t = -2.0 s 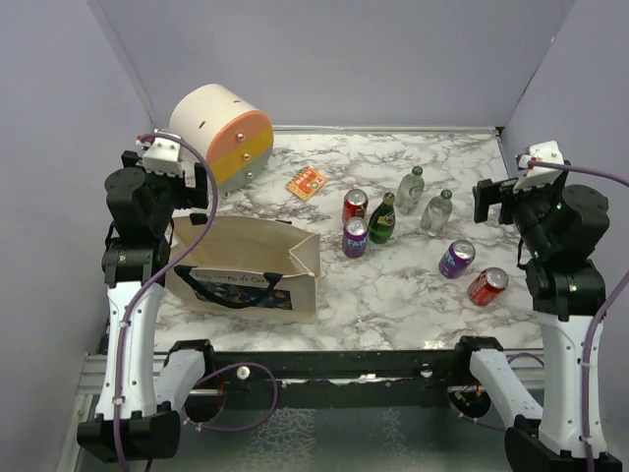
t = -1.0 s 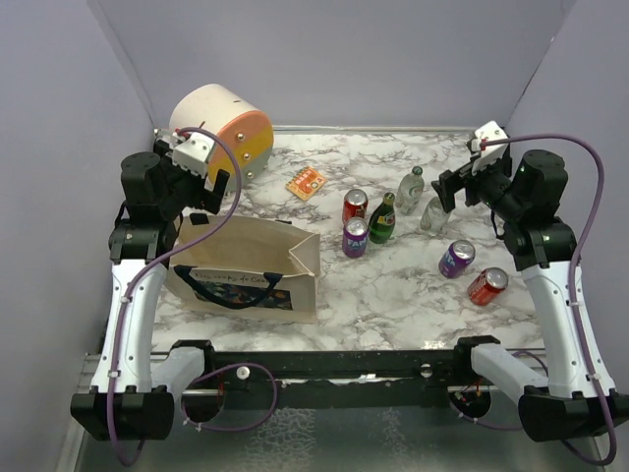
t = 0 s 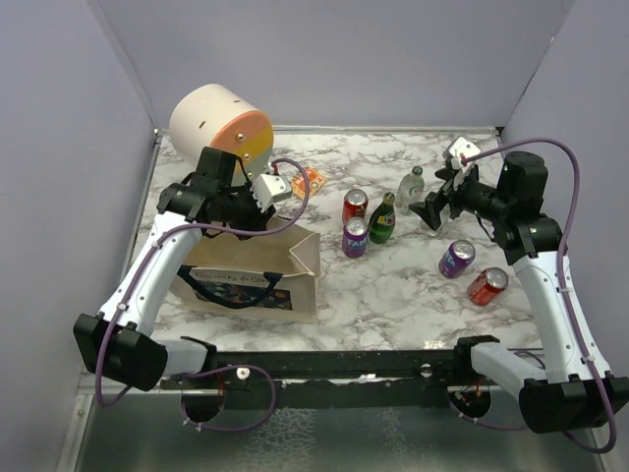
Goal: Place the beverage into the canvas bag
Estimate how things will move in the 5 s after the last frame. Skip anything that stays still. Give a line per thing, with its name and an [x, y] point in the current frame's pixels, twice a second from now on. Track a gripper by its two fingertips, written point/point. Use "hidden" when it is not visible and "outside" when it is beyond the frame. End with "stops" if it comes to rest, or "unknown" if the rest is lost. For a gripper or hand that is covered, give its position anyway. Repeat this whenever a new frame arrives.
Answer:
beige canvas bag: [243, 268] [255, 246] [260, 227] [263, 225] [272, 225] [276, 234] stops
left gripper: [267, 223]/[262, 219] [262, 204]/[258, 202] [255, 187]/[250, 186] [268, 189]/[263, 188] [277, 187]/[273, 184] [272, 193]/[268, 191] [271, 190]/[262, 194] [275, 181]/[254, 195] [268, 155]/[241, 171] [251, 151]/[233, 178] [250, 168]/[233, 193]
right gripper: [433, 229]/[410, 206] [433, 231]/[408, 209] [432, 233]/[406, 211] [429, 228]/[404, 208] [428, 226]/[402, 207] [428, 226]/[402, 207] [425, 223]/[400, 206] [421, 219]/[397, 202] [404, 230]/[378, 215] [377, 249]/[352, 233] [371, 253]/[342, 234]

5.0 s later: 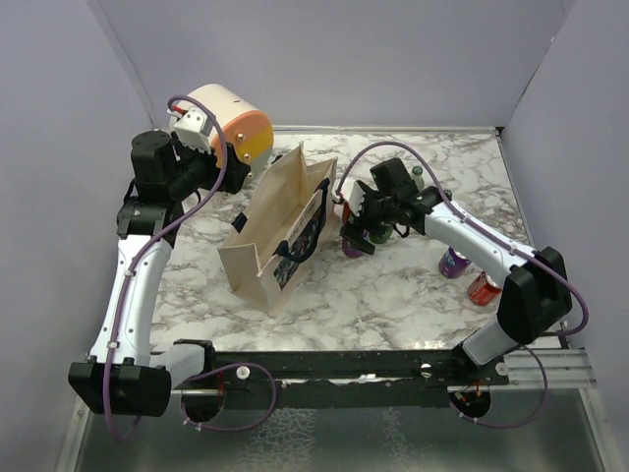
purple Fanta can: [355, 237] [354, 238] [352, 242] [352, 243] [352, 244] [337, 199] [304, 175] [301, 185] [312, 199] [305, 207] [301, 205]
left gripper: [250, 169]/[233, 194] [250, 172]/[234, 197] [250, 175]/[233, 199] [252, 182]/[234, 205] [254, 190]/[236, 211] [264, 208]/[240, 224] [270, 210]/[248, 220] [269, 203]/[250, 210] [271, 203]/[259, 208] [273, 204]/[265, 207] [273, 205]/[267, 208]
right gripper: [371, 254]/[341, 234] [367, 254]/[337, 235] [364, 255]/[334, 236] [367, 255]/[338, 236] [370, 256]/[341, 236] [355, 214]/[343, 189] [318, 185]/[309, 162] [313, 191]/[300, 172] [326, 203]/[307, 185] [318, 210]/[295, 195] [311, 210]/[285, 199]

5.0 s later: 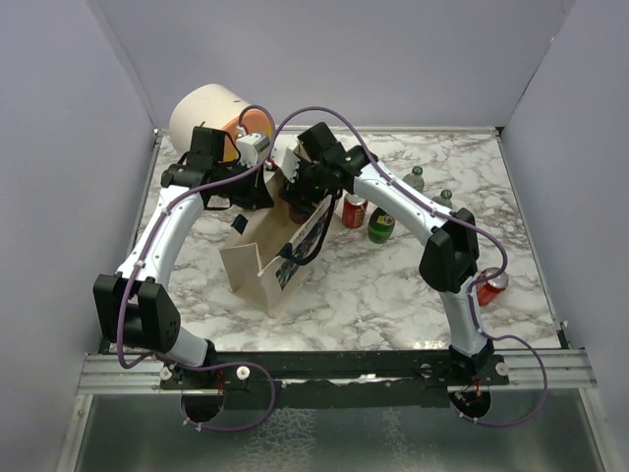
purple Fanta can: [301, 205] [302, 206] [303, 207] [305, 210] [314, 210] [316, 213] [312, 213] [309, 212] [306, 211] [305, 209] [303, 206]
left gripper: [273, 205]/[267, 207] [270, 206]/[264, 208] [268, 205]/[262, 207] [265, 201]/[259, 204] [262, 196]/[256, 199] [265, 202]/[259, 205] stops
right gripper: [311, 209]/[285, 199] [312, 211]/[286, 198] [313, 214]/[288, 200] [313, 217]/[289, 203] [322, 218]/[297, 204] [326, 221]/[300, 207] [324, 222]/[298, 208] [320, 220]/[295, 208] [316, 219]/[292, 208] [314, 217]/[289, 205] [313, 214]/[287, 202]

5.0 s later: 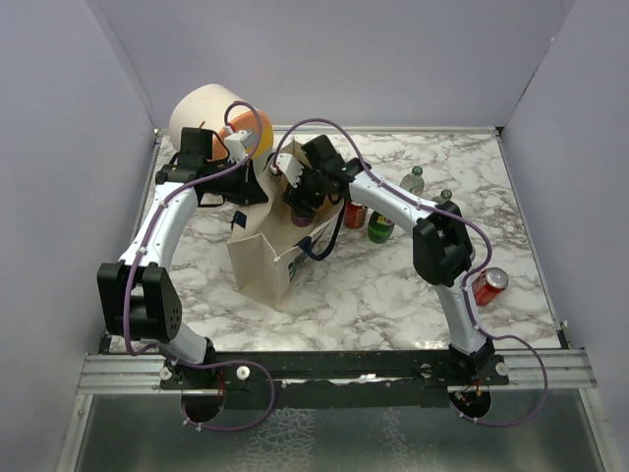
right gripper: [313, 214]/[287, 202] [312, 216]/[284, 201] [311, 215]/[282, 198] [309, 202]/[281, 181] [335, 180]/[310, 162] [373, 174]/[355, 162] [366, 197]/[348, 184] [361, 207]/[340, 189] [362, 207]/[339, 190] [360, 207]/[338, 190] [361, 205]/[345, 191]

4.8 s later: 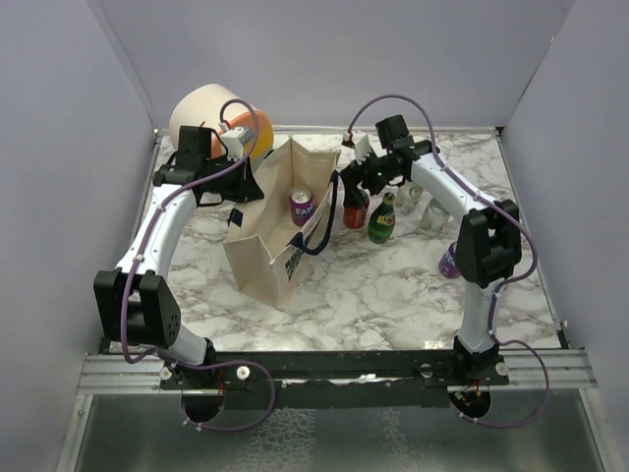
red cola can: [355, 208] [355, 208] [355, 208] [356, 197] [355, 164] [349, 137] [326, 151] [304, 165] [283, 174] [282, 188] [293, 206]
right gripper: [361, 206]/[344, 191] [363, 205]/[346, 191] [364, 206]/[345, 202] [366, 193]/[346, 194] [366, 168]/[348, 161] [362, 148]/[346, 133] [340, 162]/[323, 146] [319, 176]/[301, 160] [301, 186]/[282, 172] [298, 199]/[278, 186] [307, 214]/[284, 200]

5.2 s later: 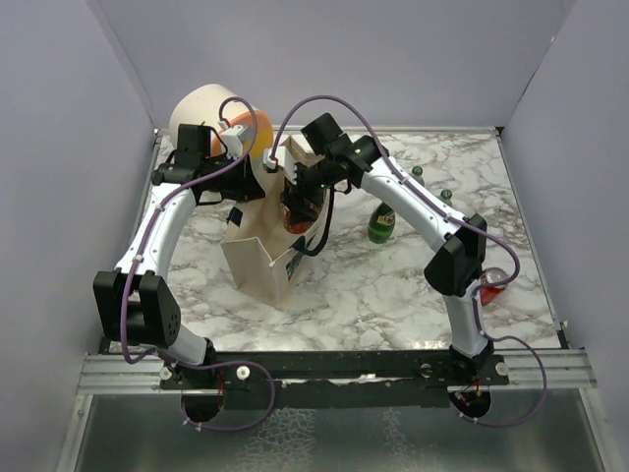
red cola can: [297, 212] [299, 220] [298, 228] stops
right gripper: [311, 218]/[285, 204] [308, 225]/[283, 212] [307, 234]/[282, 220] [308, 235]/[284, 221] [309, 235]/[285, 221] [309, 235]/[285, 221] [309, 233]/[285, 220] [309, 232]/[282, 215] [307, 226]/[280, 207] [312, 214]/[288, 204] [347, 170]/[324, 157]

